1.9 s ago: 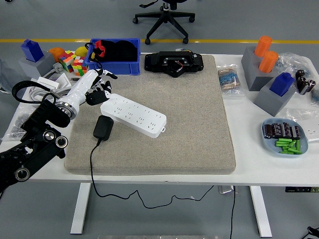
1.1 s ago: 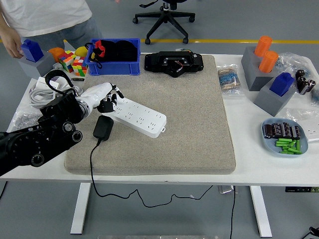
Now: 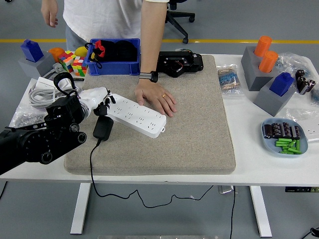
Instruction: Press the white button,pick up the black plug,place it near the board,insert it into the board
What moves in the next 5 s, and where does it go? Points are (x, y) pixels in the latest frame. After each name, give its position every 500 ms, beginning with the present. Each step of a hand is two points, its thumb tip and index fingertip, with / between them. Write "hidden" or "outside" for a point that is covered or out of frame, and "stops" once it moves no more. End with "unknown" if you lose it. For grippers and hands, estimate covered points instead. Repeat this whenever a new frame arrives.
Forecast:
left robot hand: (108, 100)/(115, 103) (108, 100)/(115, 104) (109, 100)/(116, 104) (110, 100)/(116, 104) (110, 100)/(117, 104) (111, 98)/(117, 102) (110, 96)/(116, 100) (108, 96)/(113, 100) (107, 97)/(112, 102) (107, 99)/(113, 103) (108, 93)/(114, 97)
human hand on the left: (53, 25)/(54, 27) (52, 27)/(54, 30) (53, 28)/(54, 31) (54, 29)/(56, 32) (55, 29)/(57, 33) (54, 29)/(56, 33) (55, 30)/(57, 34) (56, 33)/(59, 36) (65, 26)/(67, 31) (89, 9)/(83, 14) (90, 14)/(86, 18)

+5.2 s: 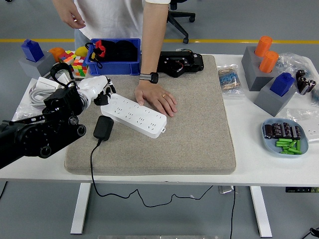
black plug: (103, 128) (103, 128) (103, 128) (103, 128) (103, 128) (104, 128) (104, 128) (103, 128) (103, 128) (102, 127) (102, 119)
left robot hand: (109, 89)/(115, 93) (102, 77)/(109, 75) (107, 112)/(94, 87) (107, 126)/(92, 104) (122, 130)/(102, 108) (122, 132)/(104, 112) (116, 135)/(103, 113) (114, 136)/(103, 115) (113, 135)/(102, 116) (111, 133)/(102, 115) (111, 126)/(102, 107)
human hand on the left: (83, 22)/(83, 27) (58, 46)/(52, 50) (62, 51)/(44, 50) stops

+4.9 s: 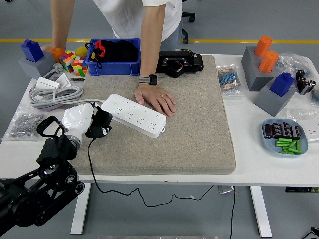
black plug: (101, 121) (108, 113) (114, 111) (113, 111) stops
left robot hand: (110, 128)/(101, 109) (117, 120)/(107, 100) (122, 118)/(114, 97) (122, 118)/(113, 97) (120, 118)/(112, 98) (118, 118)/(110, 98) (118, 119)/(109, 98) (121, 122)/(110, 96) (127, 118)/(110, 87) (133, 123)/(119, 94) (127, 128)/(114, 103)
human hand on the left: (63, 52)/(43, 50) (63, 52)/(43, 50) (63, 52)/(43, 50) (63, 52)/(43, 50) (63, 52)/(43, 50) (63, 52)/(43, 50) (62, 46)/(44, 45) (65, 23)/(60, 25) (93, 35)/(88, 42) (65, 46)/(49, 48) (64, 51)/(43, 51)

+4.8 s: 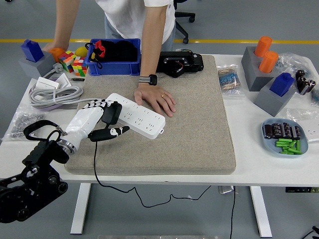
left robot hand: (129, 128)/(117, 103) (124, 128)/(110, 104) (130, 127)/(117, 102) (133, 125)/(119, 101) (131, 125)/(119, 101) (130, 112)/(117, 89) (113, 89)/(99, 68) (88, 71)/(70, 54) (72, 68)/(51, 55) (68, 66)/(46, 52) (68, 65)/(46, 52)
human hand on the right: (140, 105)/(160, 115) (140, 105)/(160, 115) (140, 105)/(160, 114) (140, 105)/(160, 114) (138, 104)/(159, 114) (137, 104)/(158, 114) (101, 55)/(115, 67) outside outside outside outside

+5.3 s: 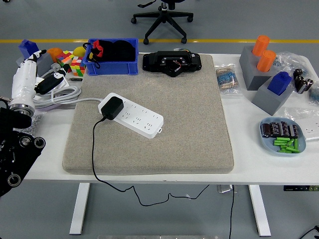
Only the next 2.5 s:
left robot hand: (68, 65)/(46, 51) (69, 66)/(47, 52) (68, 66)/(45, 53) (60, 65)/(38, 52) (53, 64)/(33, 53) (53, 65)/(33, 53)

